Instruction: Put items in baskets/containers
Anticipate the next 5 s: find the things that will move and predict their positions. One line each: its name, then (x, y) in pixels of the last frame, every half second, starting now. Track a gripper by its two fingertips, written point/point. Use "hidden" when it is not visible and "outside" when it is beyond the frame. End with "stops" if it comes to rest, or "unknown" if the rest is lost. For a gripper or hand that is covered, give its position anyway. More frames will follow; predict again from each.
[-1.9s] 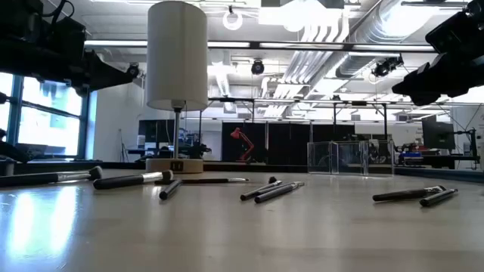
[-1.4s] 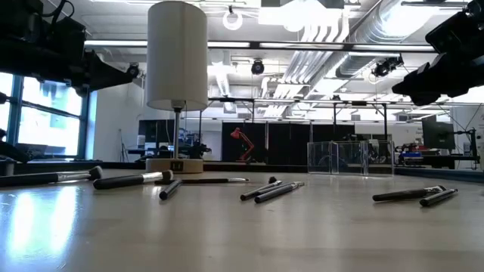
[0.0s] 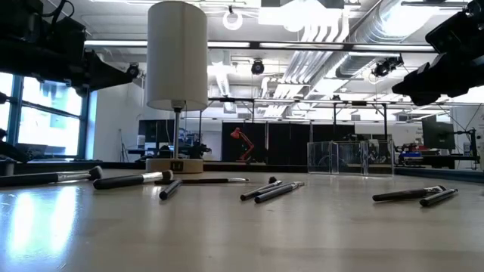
large black makeup brush: (48, 178) (48, 178) (48, 178) (48, 178) (48, 178) (48, 178) (48, 178) (47, 178) (47, 174) (79, 149) (159, 92)
robot's left gripper: (133, 79)/(133, 79) (134, 61)/(134, 61) (153, 49)/(153, 49) (108, 99)/(108, 99) (95, 129)/(98, 129) (92, 160)/(97, 160) (89, 178)/(96, 178) (82, 181)/(89, 182) (86, 181)/(86, 181) (148, 141)/(148, 141) (219, 54)/(219, 54)

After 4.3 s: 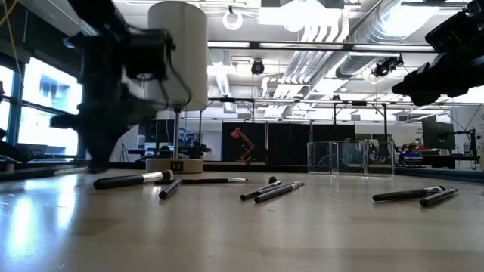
large black makeup brush: (47, 172) (127, 115) (207, 58) (261, 18) (268, 10) (269, 6) (277, 11) (304, 29) (348, 82) (369, 120) (372, 146)
robot's left gripper: (108, 169)/(108, 169) (197, 87)/(197, 87) (247, 19)/(247, 19) outside outside outside outside outside outside outside outside
robot's right gripper: (395, 89)/(394, 89) (385, 94)/(384, 94) (393, 66)/(392, 66) (365, 20)/(365, 20) outside outside outside (281, 1)/(282, 2) (338, 59)/(338, 59) (355, 97)/(356, 97) (355, 100)/(362, 101)

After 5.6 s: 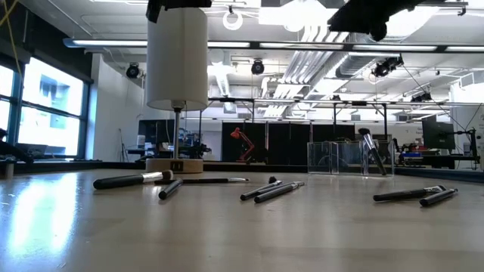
slim black makeup brush: hidden hidden hidden hidden hidden (481, 192) (478, 186) (453, 168) (415, 145) (391, 110) (364, 101)
robot's left gripper: (213, 3)/outside (208, 9)/(211, 3) (189, 8)/(190, 3) (184, 15)/(185, 10) (184, 15)/(185, 10) (183, 16)/(184, 12) (182, 18)/(182, 14) (183, 18)/(183, 13) (187, 12)/(188, 7) (188, 7)/(190, 4) (186, 7)/(189, 4)
robot's right gripper: (326, 24)/(328, 30) (334, 64)/(334, 65) (408, 99)/(408, 99) (482, 168)/outside outside (474, 193)/(482, 193) (470, 191)/(470, 191) (429, 135)/(429, 135) (389, 102)/(389, 102) (374, 76)/(374, 76) (359, 73)/(359, 73)

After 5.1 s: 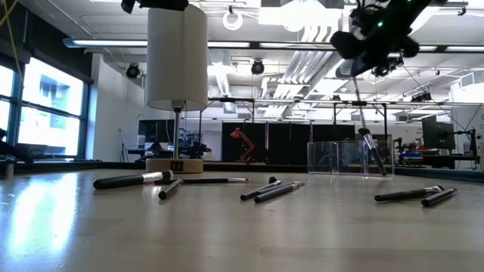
slim black makeup brush: (358, 101) (353, 119) (347, 136) (342, 150) stops
thick black and silver makeup brush: (133, 180) (133, 180) (133, 180) (133, 180) (133, 180) (133, 180) (133, 180) (135, 178) (140, 174) (158, 127) (210, 40)
robot's left gripper: (186, 7)/(189, 4) (186, 8)/(189, 4) (186, 8)/(189, 4) (188, 9)/(190, 5) (178, 35)/(184, 24) (177, 77)/(189, 67) (153, 152)/(170, 147) (154, 175)/(170, 172) (150, 187)/(154, 187) (177, 118)/(178, 118) (218, 22)/(218, 22)
robot's right gripper: (351, 76)/(351, 76) (340, 107)/(340, 107) (332, 96)/(338, 97) (327, 50)/(330, 54) (368, 88)/(368, 88) (408, 125)/(408, 125) (407, 114)/(407, 114) (405, 112)/(405, 113) (396, 111)/(396, 112) (376, 103)/(376, 105) (309, 24)/(309, 31)

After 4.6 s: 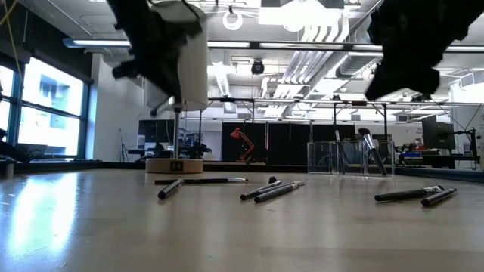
thick black and silver makeup brush: (166, 105) (221, 23) (237, 8) (240, 5) (245, 22) (281, 49) (335, 85) (365, 121) (372, 145) stops
robot's left gripper: (180, 95)/(180, 95) (229, 14)/(229, 14) outside outside outside outside (203, 19)/(209, 10) (201, 29)/(208, 20) (201, 28)/(209, 19) (201, 31)/(208, 21) (202, 44)/(207, 34)
robot's right gripper: (365, 95)/(366, 98) (301, 12)/(301, 19) outside outside outside (269, 39)/(271, 41) (335, 70)/(338, 71) (358, 112)/(360, 112) (362, 132)/(369, 134) (339, 75)/(347, 80) (327, 62)/(327, 63)

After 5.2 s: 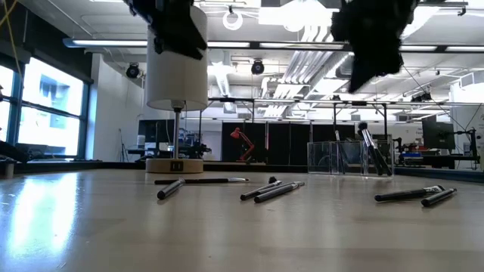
thin fine-tipped makeup brush: (202, 181) (202, 181) (202, 181) (202, 181) (202, 181) (202, 181) (202, 181) (215, 154) (254, 99) (282, 56) (294, 33)
robot's left gripper: (202, 61)/(206, 52) (211, 109)/(215, 102) (232, 141)/(237, 137) (234, 167)/(243, 164) (245, 169)/(255, 169) (242, 185)/(252, 186) (241, 187)/(246, 188) (249, 172)/(249, 172) (270, 75)/(270, 75) (289, 18)/(289, 18) outside
robot's right gripper: (353, 94)/(353, 94) (429, 138)/(429, 138) (420, 142)/(420, 142) (420, 142)/(420, 142) (421, 142)/(421, 142) (422, 142)/(422, 142) (423, 142)/(423, 142) (416, 141)/(416, 141) (359, 118)/(363, 120) (290, 35)/(294, 51) (284, 22)/(286, 32)

